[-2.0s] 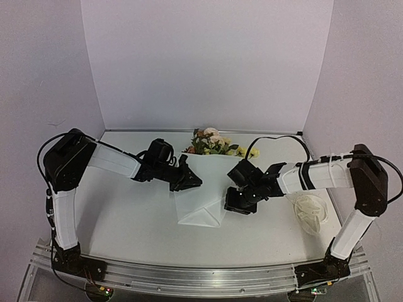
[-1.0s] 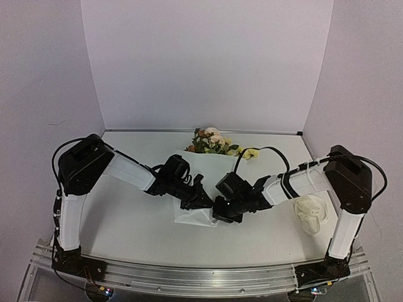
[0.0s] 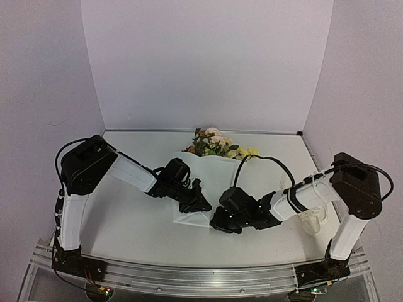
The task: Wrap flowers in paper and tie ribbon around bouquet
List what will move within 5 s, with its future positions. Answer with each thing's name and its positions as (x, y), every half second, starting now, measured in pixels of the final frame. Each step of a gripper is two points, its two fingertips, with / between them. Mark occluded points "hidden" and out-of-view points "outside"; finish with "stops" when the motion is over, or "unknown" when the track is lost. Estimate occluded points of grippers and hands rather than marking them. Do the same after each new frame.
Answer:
cream printed ribbon: (309, 211) (309, 211) (309, 211) (309, 211) (309, 211) (300, 207) (278, 209) (257, 217) (248, 218) (238, 216) (232, 217)
robot's left gripper: (210, 209)/(211, 208) (210, 209)/(211, 208) (219, 183)/(223, 179) (200, 172)/(203, 169) (190, 167)/(193, 164) (181, 171)/(189, 162) (188, 179)/(197, 177) (190, 181)/(196, 184) (186, 178)/(186, 178) (152, 174)/(152, 174) (141, 183)/(141, 183)
robot's right gripper: (211, 224)/(214, 225) (215, 232)/(219, 233) (267, 187)/(280, 194) (280, 180)/(292, 186) (278, 186)/(284, 189) (265, 173)/(265, 173) (215, 172)/(215, 172) (183, 171)/(183, 171) (182, 160)/(196, 174) (259, 183)/(277, 190) (257, 202)/(271, 203)

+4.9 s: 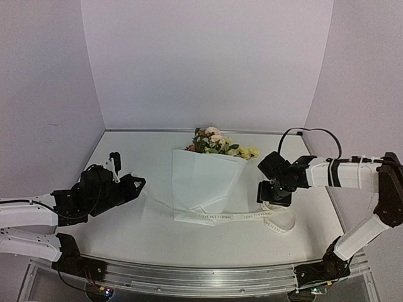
cream printed ribbon: (232, 217) (228, 216) (203, 207) (202, 219) (206, 230) (212, 231) stops
robot's left gripper: (144, 181)/(144, 181) (136, 184)/(136, 184) (104, 138)/(104, 138) (56, 132)/(56, 132) (70, 178)/(70, 178) (73, 197)/(91, 181) (115, 196)/(129, 185) (140, 223)/(152, 211) (135, 226)/(140, 210) (137, 218)/(138, 214) (124, 217)/(124, 217)
robot's right gripper: (260, 198)/(276, 201) (259, 202)/(262, 202) (303, 158)/(303, 158) (340, 159)/(340, 159) (331, 184)/(335, 186) (300, 189)/(324, 199) (252, 215)/(269, 221) (234, 223)/(248, 233) (233, 219)/(245, 228) (243, 226)/(244, 227) (244, 228)/(244, 228)

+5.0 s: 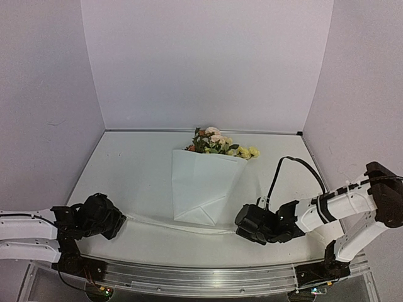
paper-wrapped flower bouquet: (207, 176) (207, 176) (207, 176) (207, 176) (208, 170) (209, 167) (209, 167) (209, 167) (209, 167) (206, 166) (206, 166)
cream printed ribbon: (210, 231) (210, 235) (212, 230) (213, 225) (217, 217) stops
robot's left gripper: (123, 218)/(123, 218) (123, 220)/(123, 220) (126, 216)/(126, 216) (124, 215)/(124, 215) (131, 209)/(131, 209) (137, 206)/(139, 205) (136, 192)/(148, 182) (159, 179)/(170, 169) (172, 175)/(180, 166) (179, 174)/(182, 170) (180, 174)/(182, 172)
robot's right gripper: (244, 228)/(244, 228) (246, 226)/(255, 229) (244, 224)/(256, 228) (257, 221)/(257, 221) (262, 215)/(262, 215) (265, 212)/(269, 213) (242, 190)/(262, 198) (224, 182)/(243, 192) (223, 181)/(233, 188) (224, 177)/(225, 178) (226, 179)/(226, 180)

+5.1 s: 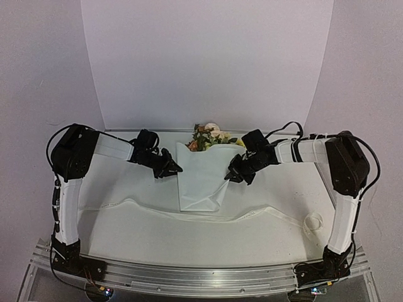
paper-wrapped flower bouquet: (206, 166) (208, 175) (207, 185) (209, 191) stops
robot's left gripper: (180, 172)/(182, 170) (178, 173)/(179, 172) (173, 188)/(175, 185) (154, 186)/(157, 182) (125, 195)/(131, 185) (112, 211)/(119, 200) (112, 211)/(118, 201) (116, 199)/(123, 192) (151, 193)/(152, 193) (171, 202)/(171, 202) (178, 205)/(178, 205)
robot's right gripper: (226, 178)/(227, 179) (229, 185)/(230, 186) (229, 200)/(229, 201) (229, 211)/(231, 213) (229, 201)/(245, 214) (269, 209)/(284, 227) (281, 211)/(292, 229) (264, 201)/(274, 211) (255, 208)/(257, 210) (251, 211)/(252, 212) (237, 204)/(240, 206)

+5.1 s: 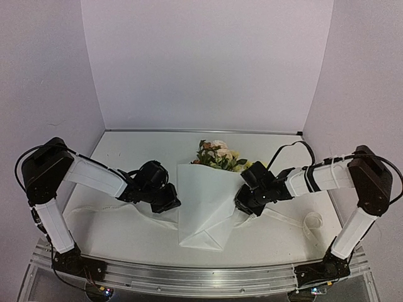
cream printed ribbon: (219, 225) (219, 225) (219, 225) (219, 225) (219, 225) (218, 225) (217, 225) (217, 225) (217, 222) (215, 212) (213, 203)
robot's left gripper: (180, 204)/(180, 204) (187, 203)/(187, 203) (196, 209)/(196, 209) (197, 210)/(197, 210) (196, 210)/(197, 209) (195, 199)/(199, 197) (159, 193)/(165, 187) (123, 212)/(129, 203) (129, 203)/(129, 203) (124, 193)/(124, 193) (124, 194)/(124, 194)
robot's right gripper: (236, 205)/(239, 207) (233, 207)/(236, 210) (235, 205)/(237, 207) (251, 203)/(258, 209) (256, 207)/(262, 215) (257, 208)/(257, 208) (257, 207)/(257, 207) (258, 207)/(258, 207) (258, 206)/(259, 207) (260, 196)/(261, 197) (275, 195)/(283, 204)

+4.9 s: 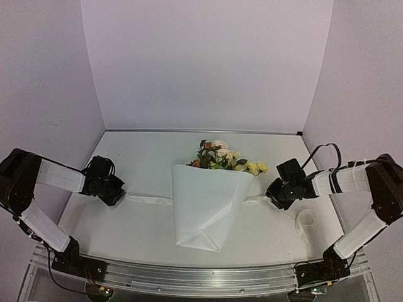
cream printed ribbon: (213, 203) (214, 202) (216, 201) (218, 199) (223, 199) (228, 199) (230, 199) (230, 199) (230, 199) (232, 199) (246, 204)
robot's left gripper: (124, 193)/(124, 193) (124, 191)/(124, 191) (123, 191)/(123, 191) (145, 162)/(145, 162) (231, 199)/(236, 204) (201, 166)/(212, 167) (161, 171)/(173, 165) (170, 175)/(178, 169) (175, 170)/(176, 170) (206, 160)/(206, 160) (270, 190)/(273, 191)
robot's right gripper: (267, 194)/(273, 200) (291, 198)/(302, 209) (296, 218)/(303, 223) (299, 188)/(299, 188) (296, 174)/(296, 174) (291, 172)/(291, 172) (291, 171)/(291, 171) (291, 171)/(291, 171) (292, 169)/(292, 169) (293, 166)/(293, 166) (288, 140)/(288, 140)

